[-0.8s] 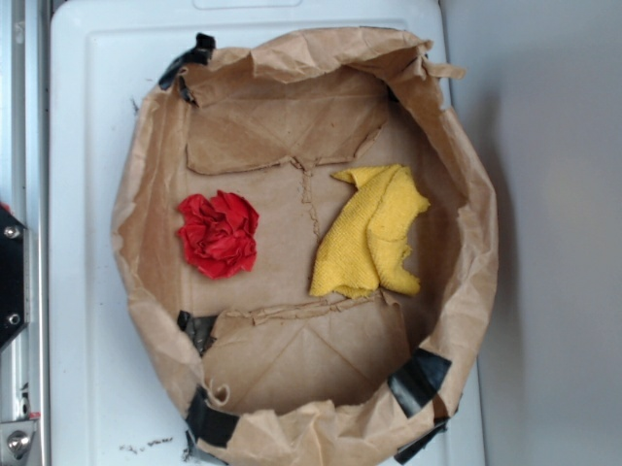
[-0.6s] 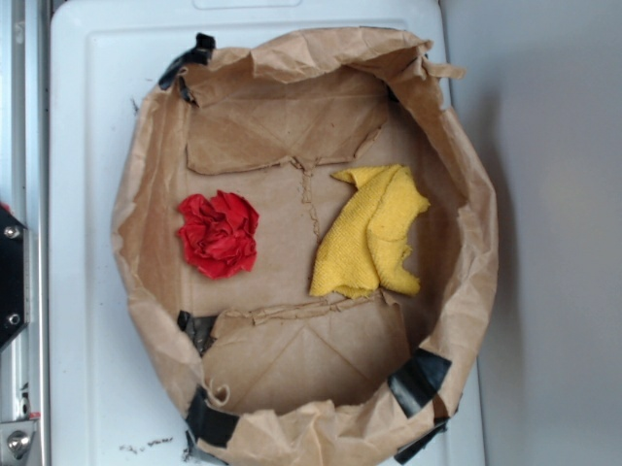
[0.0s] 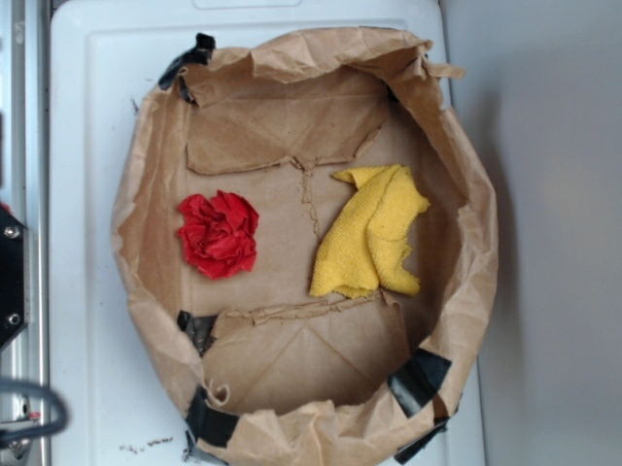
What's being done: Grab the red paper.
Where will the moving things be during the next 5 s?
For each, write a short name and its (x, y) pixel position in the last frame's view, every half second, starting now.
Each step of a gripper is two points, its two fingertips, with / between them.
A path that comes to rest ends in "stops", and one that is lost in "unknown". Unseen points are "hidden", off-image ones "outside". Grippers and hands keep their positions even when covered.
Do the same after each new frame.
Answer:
crumpled red paper: (218, 234) (218, 234) hidden hidden (218, 234) (218, 234) (218, 234) (221, 227) (224, 223) hidden (231, 245)
black robot gripper: outside (141, 288)/(141, 175) (189, 294)/(189, 177) (238, 300)/(238, 179) (248, 296)/(248, 184) (257, 284)/(260, 184) (255, 275)/(267, 184) (249, 270)/(264, 184) (224, 283)/(239, 195) (207, 300)/(233, 208) (243, 293)/(267, 204)

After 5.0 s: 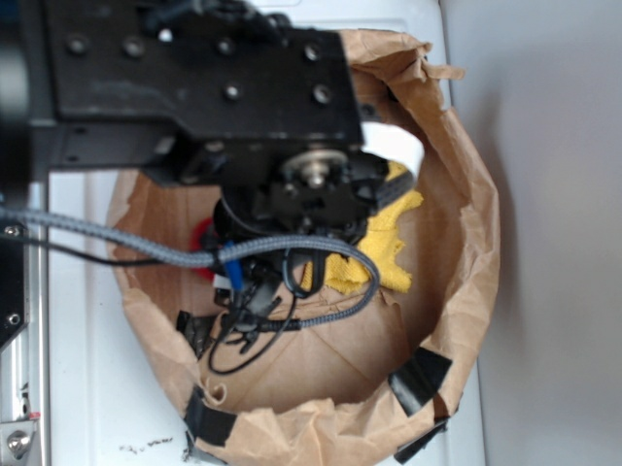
crumpled red paper: (231, 245) (227, 246) (226, 247) hidden hidden hidden (285, 262) (282, 260) (296, 260) (317, 260) (326, 255)
black robot gripper: (243, 293)/(267, 204) (241, 294)/(255, 202) (224, 301)/(233, 204) (213, 304)/(219, 207) (231, 309)/(237, 215) (249, 314)/(254, 222) (260, 306)/(269, 220) (272, 292)/(276, 229) (297, 286)/(299, 235) (327, 282)/(328, 238) (339, 273)/(342, 235)

